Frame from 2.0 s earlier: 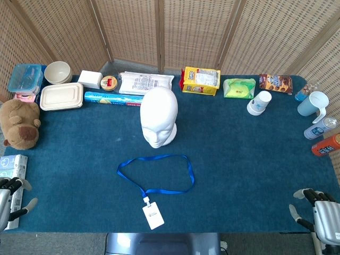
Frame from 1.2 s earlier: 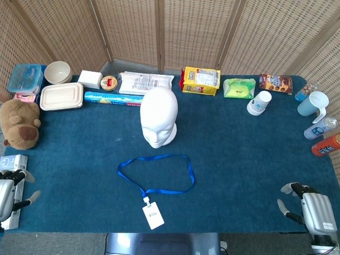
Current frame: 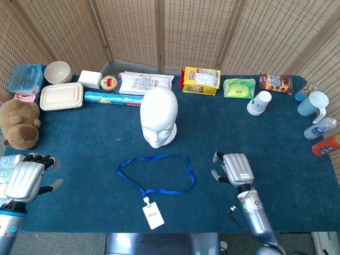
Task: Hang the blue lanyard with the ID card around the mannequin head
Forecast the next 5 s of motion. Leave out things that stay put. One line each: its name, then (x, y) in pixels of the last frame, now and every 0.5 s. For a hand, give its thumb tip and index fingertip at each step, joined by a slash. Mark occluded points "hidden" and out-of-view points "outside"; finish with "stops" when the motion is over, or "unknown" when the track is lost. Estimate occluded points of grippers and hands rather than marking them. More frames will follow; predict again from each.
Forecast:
left robot hand: (62, 180)/(59, 168) (61, 180)/(58, 169) (59, 181)/(56, 169) (56, 181)/(53, 171) (56, 181)/(53, 171) (55, 181)/(52, 170) (54, 181)/(51, 170) (55, 182)/(51, 171) (59, 179)/(56, 168) (74, 168)/(73, 156) (102, 161)/(103, 150)
right robot hand: (212, 171)/(214, 161) (197, 166)/(199, 158) (190, 166)/(192, 157) (183, 164)/(186, 155) (183, 164)/(185, 155) (187, 161)/(190, 153) (188, 161)/(191, 154) (189, 159)/(191, 155) (188, 158)/(190, 155) (185, 159)/(187, 156) (186, 161)/(187, 158)

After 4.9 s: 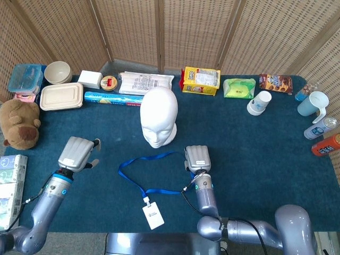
left robot hand: (98, 160)/(99, 149) (118, 165)/(120, 155) (125, 164)/(125, 156) (126, 167)/(126, 159) (128, 166)/(128, 158) (133, 164)/(133, 156) (134, 162)/(134, 155) (135, 163)/(135, 156) (135, 160)/(134, 156) (133, 158)/(133, 156) (133, 157)/(133, 155)
right robot hand: (185, 161)/(187, 157) (188, 163)/(189, 159) (190, 162)/(190, 159) (190, 163)/(191, 160) (191, 164)/(191, 160) (192, 164)/(192, 160) stops

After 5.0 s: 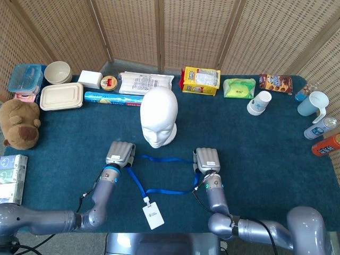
blue lanyard with ID card: (158, 190) (157, 191) (146, 173) (144, 155) (149, 142) (153, 132) (154, 126) (155, 123) (154, 120) stops
left robot hand: (133, 157)/(133, 155) (129, 156)/(129, 154) (119, 146)/(121, 144) (116, 133)/(118, 131) (122, 120)/(124, 118) (127, 112)/(128, 110) (126, 106)/(127, 104) (125, 106)/(126, 104) (121, 104)/(122, 102) (119, 104)/(120, 103) (116, 106)/(117, 102)
right robot hand: (194, 164)/(195, 161) (188, 168)/(189, 166) (183, 166)/(183, 163) (183, 155)/(183, 153) (183, 136)/(184, 134) (185, 115)/(186, 113) (191, 99)/(192, 97) (193, 91)/(194, 89) (193, 84)/(194, 82) (193, 80)/(194, 78) (189, 80)/(190, 77)

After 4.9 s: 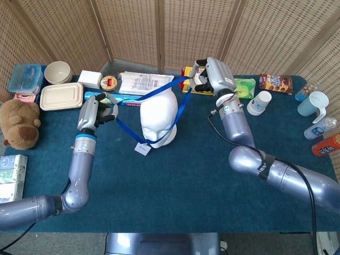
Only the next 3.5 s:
blue lanyard with ID card: (152, 116) (154, 124) (154, 131) (152, 135) stops
left robot hand: (116, 105)/(117, 103) (118, 107)/(116, 99) (119, 107)/(109, 90) (114, 109)/(96, 82) (101, 124)/(88, 94) (82, 152)/(74, 122) (62, 179)/(54, 153) (51, 193)/(44, 169)
right robot hand: (190, 79)/(191, 77) (186, 84)/(187, 75) (183, 86)/(184, 69) (185, 86)/(187, 61) (203, 97)/(206, 73) (237, 127)/(240, 108) (265, 162)/(268, 146) (276, 178)/(279, 164)

